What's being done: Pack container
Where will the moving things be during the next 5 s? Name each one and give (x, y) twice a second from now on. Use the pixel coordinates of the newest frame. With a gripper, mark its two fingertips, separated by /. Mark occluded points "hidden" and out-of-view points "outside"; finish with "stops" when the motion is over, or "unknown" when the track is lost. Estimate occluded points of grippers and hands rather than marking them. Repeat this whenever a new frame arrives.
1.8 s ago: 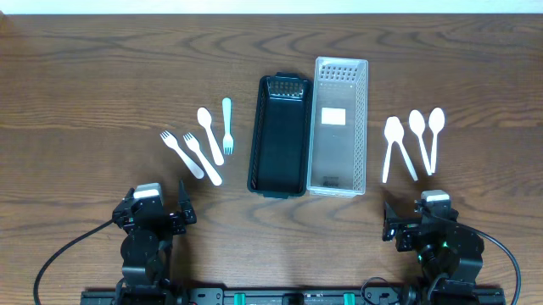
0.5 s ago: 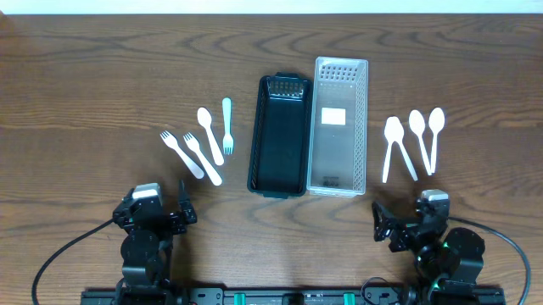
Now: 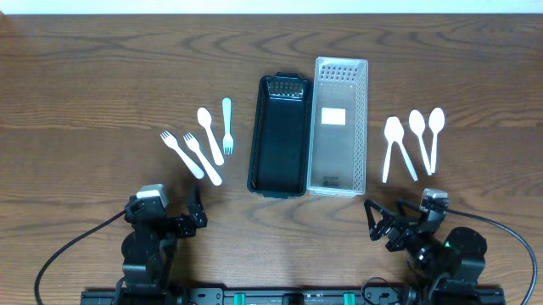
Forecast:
white plastic spoon: (404, 146) (404, 146) (404, 146) (404, 146) (403, 147) (411, 133) (390, 110) (339, 128) stops
robot's left gripper: (156, 190)/(197, 186) (146, 163)/(191, 155) (145, 136)/(189, 130) (137, 137)/(181, 130) stops
robot's right gripper: (367, 201)/(396, 201) (396, 154)/(437, 163) (400, 123)/(432, 125) (399, 146)/(419, 147) (398, 153)/(405, 153) (408, 157)/(409, 157) (387, 105)/(387, 105) (329, 126)/(343, 129) (405, 94)/(426, 102) (394, 141)/(410, 148) (390, 149)/(399, 153)

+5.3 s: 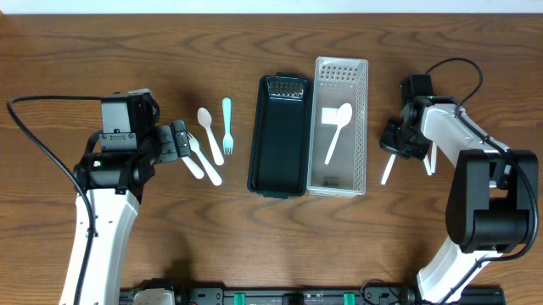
white plastic spoon: (395, 150) (378, 109) (341, 129) (330, 135) (326, 135) (325, 135) (325, 135) (325, 135) (325, 135) (322, 134) (319, 133)
white plastic spoon: (421, 139) hidden hidden hidden (421, 139) (421, 139) (420, 139) (409, 135) (381, 109) (353, 119) (332, 134)
robot's right gripper: (394, 151)/(395, 152) (383, 99)/(384, 99) (336, 125)/(346, 127) (414, 86)/(441, 95) (411, 131)/(439, 134) (409, 141)/(429, 142) (409, 139)/(425, 141) (415, 148)/(415, 148) (387, 105)/(388, 105) (331, 118)/(352, 120) (433, 112)/(455, 121)

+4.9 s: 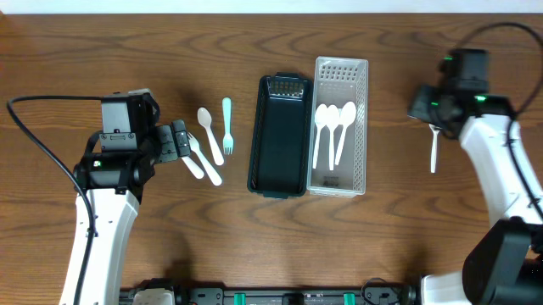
white plastic spoon: (435, 137) (435, 137) (422, 135) (389, 131) (357, 126) (342, 126) (339, 129) stops
robot's left gripper: (137, 137)/(181, 130) (137, 137)/(181, 130) (137, 137)/(181, 130) (137, 137)/(181, 130) (137, 137)/(181, 130) (137, 137)/(181, 130) (142, 163)/(181, 144) (166, 162)/(190, 142) (176, 165)/(198, 144) (174, 165)/(194, 148) (169, 163)/(187, 147)
robot's right gripper: (418, 105)/(441, 114) (434, 126)/(454, 135) (433, 139)/(440, 142) (433, 137)/(433, 137) (362, 105)/(362, 106) (332, 113)/(357, 116) (437, 109)/(476, 130) (449, 119)/(487, 142) (447, 123)/(485, 147) stops

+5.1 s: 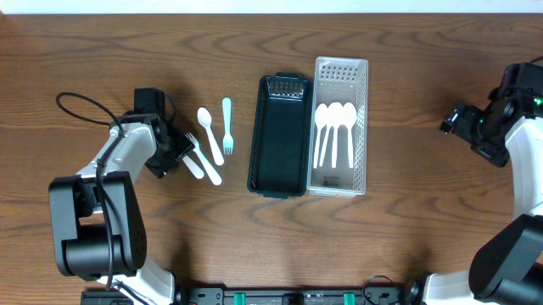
white plastic fork: (182, 154) (182, 154) (181, 170) (204, 164) stops
robot's left gripper: (170, 162)/(187, 147) (171, 159)/(184, 149) (181, 166)/(183, 164) (210, 126)/(211, 126) (201, 138)/(210, 137) (199, 152)/(212, 151) (198, 153)/(212, 152) (200, 150)/(211, 149) (200, 149)/(212, 148) (201, 150)/(212, 150) (203, 158)/(212, 158)

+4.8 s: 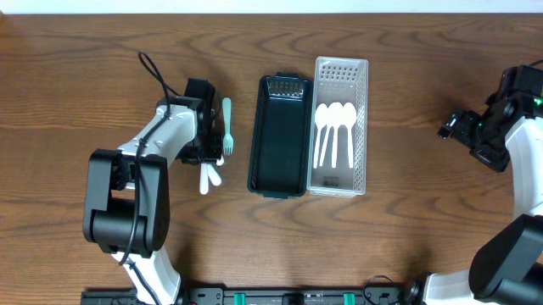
white plastic fork: (204, 164) (202, 167) (200, 166) (248, 141) (281, 150) (287, 154) stops
white plastic fork: (203, 159) (203, 163) (200, 165) (200, 165) (200, 165) (200, 165) (200, 165) (200, 165) (200, 165) (196, 168) (253, 147)
robot's left gripper: (201, 157)/(213, 158) (203, 160)/(210, 161) (204, 158)/(205, 158) (243, 127)/(244, 127) (278, 133)/(285, 135) (245, 124)/(262, 126) (185, 153)/(201, 150) (186, 153)/(206, 151) (194, 147)/(206, 146) (195, 154)/(202, 153) (259, 115)/(267, 117)

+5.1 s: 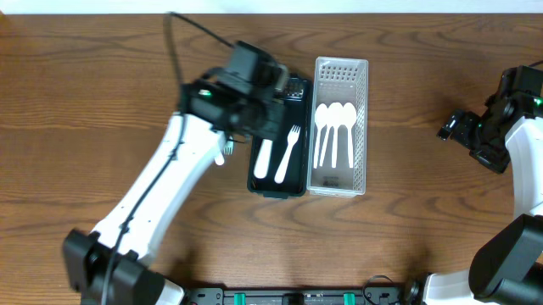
white plastic fork: (288, 154) (282, 151) (280, 150) stops
white plastic fork: (267, 141) (289, 162) (287, 162) (286, 162) (286, 162) (286, 162) (286, 162) (286, 162) (293, 162) stops
white spoon with wide handle: (210, 135) (210, 135) (210, 135) (210, 135) (210, 137) (208, 143) (238, 142) (291, 138) stops
robot's left gripper: (276, 116)/(284, 119) (279, 122)/(298, 127) (200, 99)/(222, 95) (194, 115)/(214, 108) (202, 127)/(216, 122) (212, 134)/(213, 134) (231, 102)/(233, 102) (280, 123)/(296, 127) (225, 100)/(247, 100) (220, 122)/(238, 122) (222, 125)/(234, 125)

